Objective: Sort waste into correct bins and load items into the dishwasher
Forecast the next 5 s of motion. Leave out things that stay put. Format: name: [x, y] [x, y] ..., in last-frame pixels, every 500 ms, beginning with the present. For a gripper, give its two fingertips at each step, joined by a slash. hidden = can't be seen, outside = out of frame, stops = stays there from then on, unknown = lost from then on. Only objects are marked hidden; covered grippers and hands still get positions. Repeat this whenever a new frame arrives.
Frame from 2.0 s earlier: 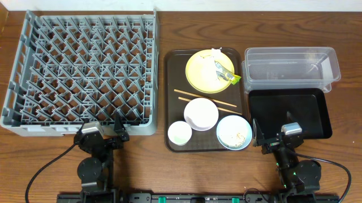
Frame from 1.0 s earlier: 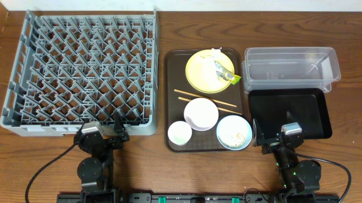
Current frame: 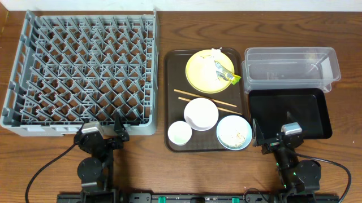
green and yellow wrapper: [227, 74] [227, 74] [227, 74] [227, 74] [227, 74] [227, 74] [227, 74] [227, 74] [227, 74] [225, 76] [219, 81]
robot's right gripper: [255, 119]/[286, 113] [255, 119]/[286, 113] [255, 119]/[286, 113] [254, 119]/[285, 113] [254, 116]/[286, 104] [249, 67]/[281, 51] [212, 44]/[236, 32] [203, 62]/[223, 53] [202, 73]/[220, 64] [205, 74]/[221, 67] [212, 73]/[212, 73]

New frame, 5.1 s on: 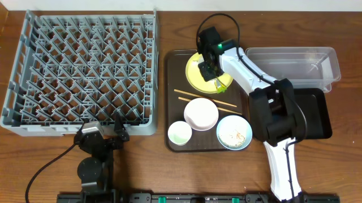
green and yellow wrapper: [218, 82] [247, 53] [275, 59] [268, 76] [268, 80] hidden hidden [268, 80] [268, 80] [268, 80] hidden
crumpled white napkin: [208, 65] [242, 20] hidden [284, 70] stops
light blue bowl: [234, 133] [234, 133] [234, 133] [234, 133] [234, 133] [234, 133] [234, 133] [234, 133] [234, 132] [240, 126] [262, 107]
robot's right gripper: [212, 73]/[212, 73] [252, 33]/[252, 33] [291, 54]/[291, 54] [286, 48]/[293, 67] [265, 31]/[290, 43] [218, 97]/[242, 93] [210, 130]/[229, 123] [213, 143]/[220, 139] [220, 140]/[220, 140] [219, 129]/[219, 129] [252, 106]/[252, 106]

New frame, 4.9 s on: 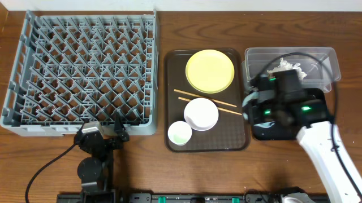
light blue bowl: [260, 108] [270, 103] [274, 100] [285, 102] [293, 102] [302, 101] [303, 101] [300, 102] [265, 102] [247, 124] [239, 130]
robot's right gripper: [244, 109]/[244, 109] [262, 101]/[262, 101] [271, 95]/[271, 95] [289, 97]/[289, 97] [299, 95]/[299, 95] [306, 93]/[306, 93] [307, 93]/[307, 93] [302, 95]/[302, 95] [259, 92]/[259, 92] [227, 127]/[227, 127] [222, 136]/[222, 136]

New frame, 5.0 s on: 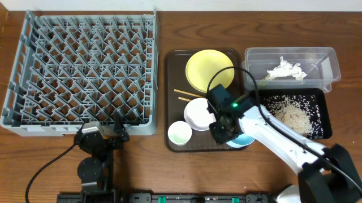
pale pink bowl: [201, 114] [201, 114] [201, 114] [201, 114] [201, 114] [200, 115] [200, 108] [207, 95] [219, 77] [224, 73] [217, 76]
robot's right gripper: [222, 136]/[222, 136] [217, 139]/[223, 137] [199, 109]/[210, 104] [204, 115]/[215, 112] [208, 100]/[220, 97] [211, 110]/[216, 109] [213, 111]/[213, 111] [227, 88]/[227, 88] [238, 75]/[238, 75] [248, 71]/[248, 71] [235, 69]/[235, 69]

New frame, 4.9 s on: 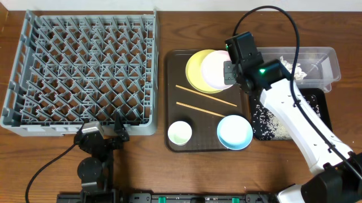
pale pink bowl: [219, 70] [206, 100] [205, 112] stops
small white cup: [180, 133] [180, 133] [180, 133] [180, 133] [180, 133] [180, 133] [181, 132] [176, 116] [167, 90] [159, 64] [153, 69]
robot's left gripper: [88, 119]/[116, 113] [88, 119]/[116, 113] [88, 118]/[116, 113] [90, 104]/[120, 101] [100, 77]/[128, 74] [100, 81]/[129, 78] [100, 81]/[129, 78] [124, 76]/[146, 72] [156, 69]/[159, 67] stops
robot's right gripper: [238, 68]/[238, 68] [223, 99]/[223, 99] [217, 108]/[226, 106] [221, 70]/[236, 68] [201, 96]/[213, 92] [182, 130]/[192, 122] [185, 130]/[185, 130] [207, 56]/[207, 56] [189, 51]/[189, 51] [164, 61]/[164, 61] [160, 67]/[160, 67]

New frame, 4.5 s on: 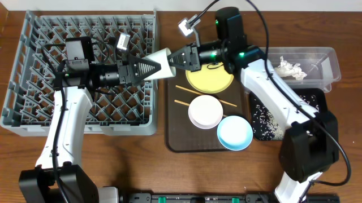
small white cup: [159, 64] [153, 69] [147, 74] [142, 80] [140, 93] [139, 106] [137, 115] [137, 115] hidden hidden hidden
robot's left gripper: [157, 69]/[159, 67] [157, 69]/[158, 68] [156, 68]/[159, 67] [126, 83]/[140, 75] [125, 100]/[144, 97] [124, 108]/[143, 105] [121, 103]/[146, 99] [167, 87]/[191, 92] [179, 106]/[197, 113] [186, 109]/[191, 111] [187, 111]/[188, 111]
robot's right gripper: [164, 61]/[164, 61] [160, 67]/[160, 67] [167, 62]/[170, 60] [192, 68]/[209, 70] [207, 70]/[233, 65] [209, 72]/[235, 67] [209, 70]/[235, 65] [277, 43]/[307, 50] [279, 45]/[309, 54] stops

